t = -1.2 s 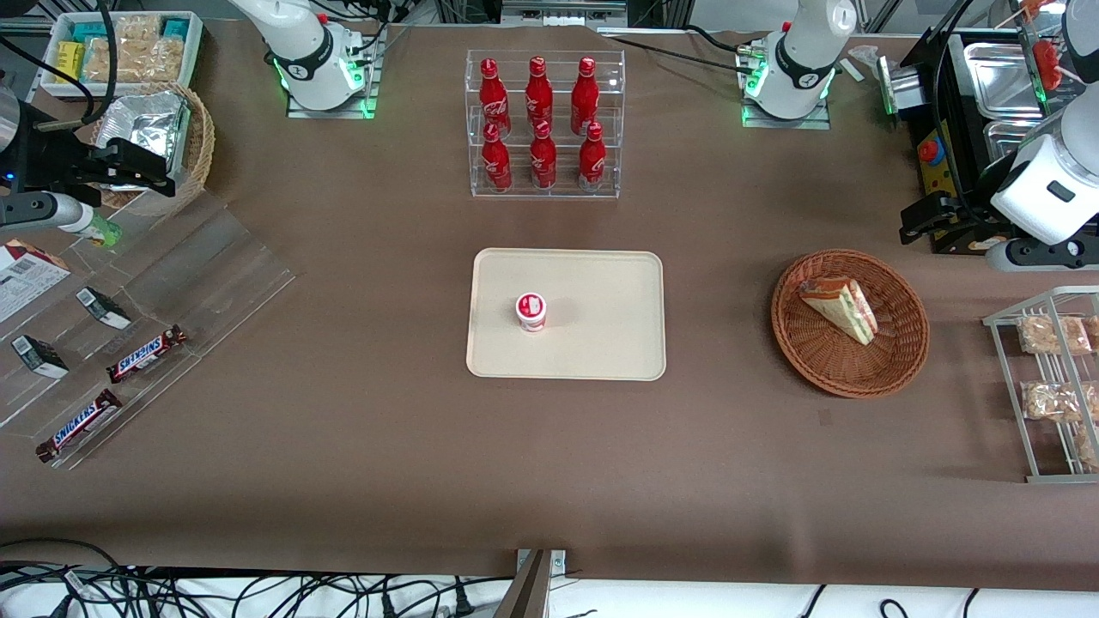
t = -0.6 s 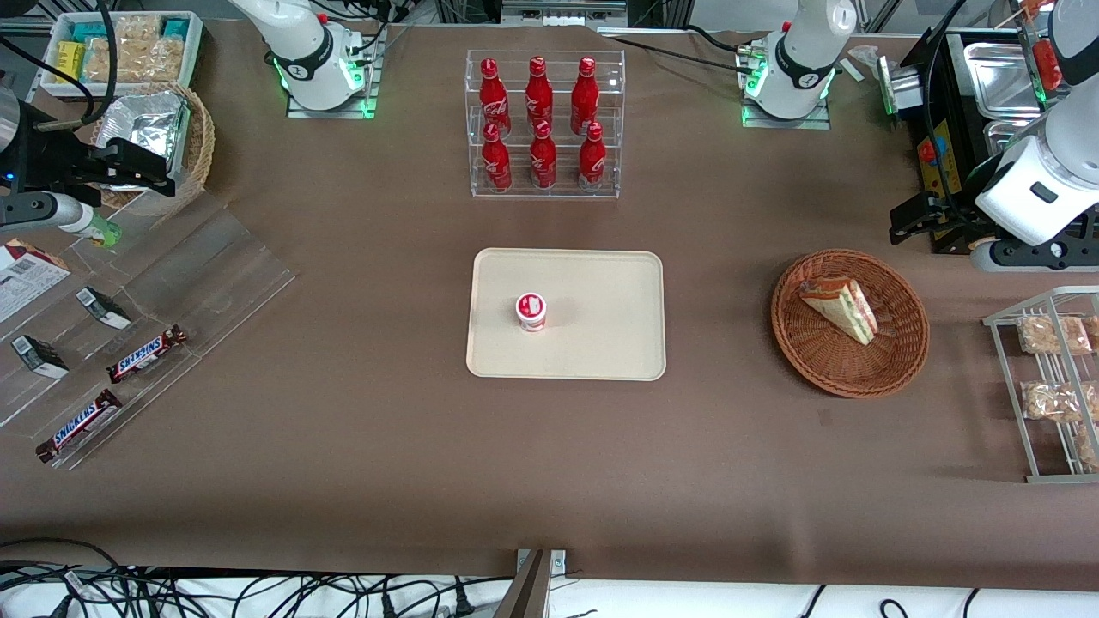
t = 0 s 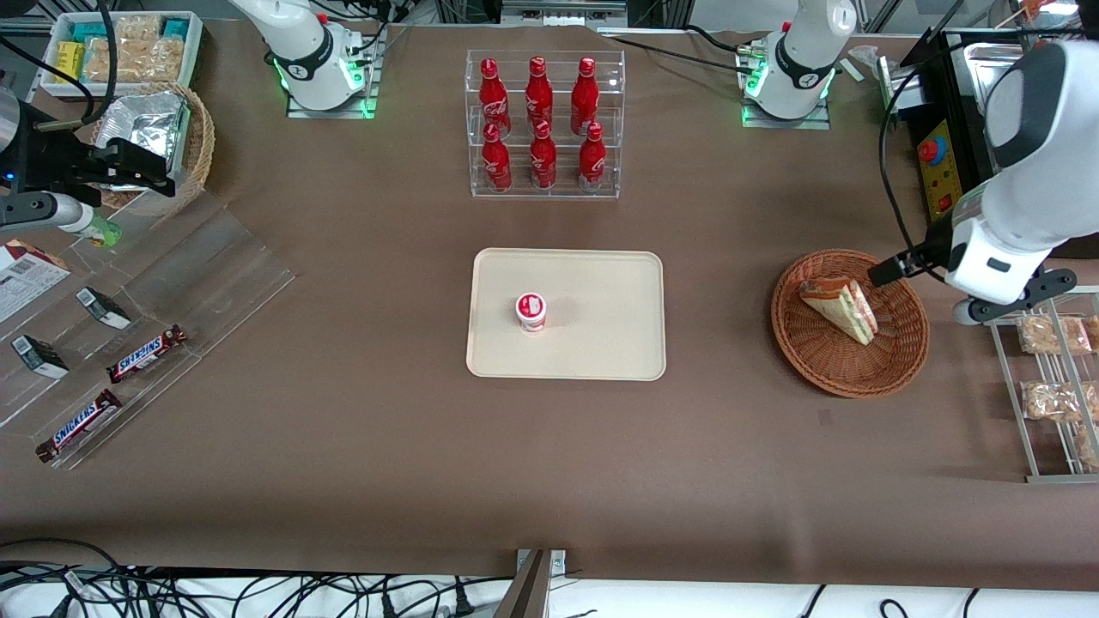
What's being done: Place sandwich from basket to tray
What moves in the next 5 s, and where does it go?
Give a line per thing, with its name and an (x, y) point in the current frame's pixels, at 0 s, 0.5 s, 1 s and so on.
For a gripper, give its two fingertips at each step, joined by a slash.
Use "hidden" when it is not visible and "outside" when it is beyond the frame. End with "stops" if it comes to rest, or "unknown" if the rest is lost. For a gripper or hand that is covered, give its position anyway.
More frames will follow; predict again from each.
wrapped triangular sandwich: (841, 307) (841, 307) (841, 307) (841, 307) (841, 307) (851, 308) (868, 306) (879, 300) (765, 298) (681, 305) (629, 314)
gripper: (874, 279)/(931, 258) (858, 308)/(902, 279) (852, 317)/(889, 289) (831, 317)/(863, 289) (827, 316)/(852, 293) (834, 310)/(846, 301) (872, 302)/(881, 296) (869, 291)/(880, 286) (747, 281)/(759, 280) (654, 282)/(665, 283) (618, 301)/(628, 302)

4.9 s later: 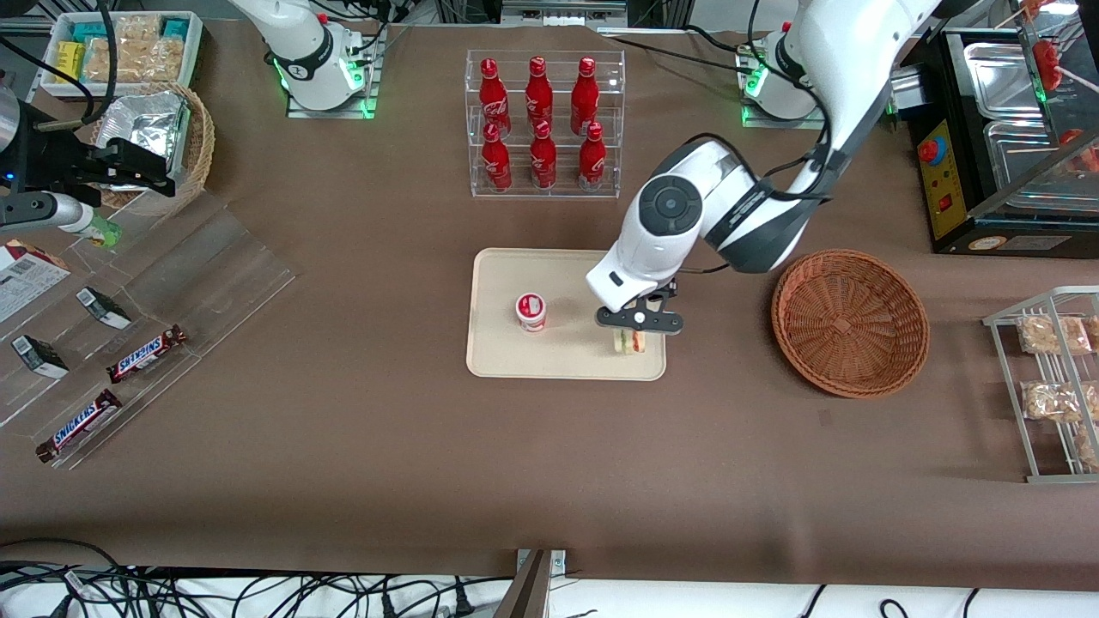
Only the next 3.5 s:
gripper: (622, 300)/(632, 301) (613, 305)/(622, 306) (600, 300)/(621, 302) (613, 320)/(665, 313) (682, 314)/(739, 295) (775, 299)/(838, 279) (839, 294)/(902, 279) (911, 246)/(981, 244)

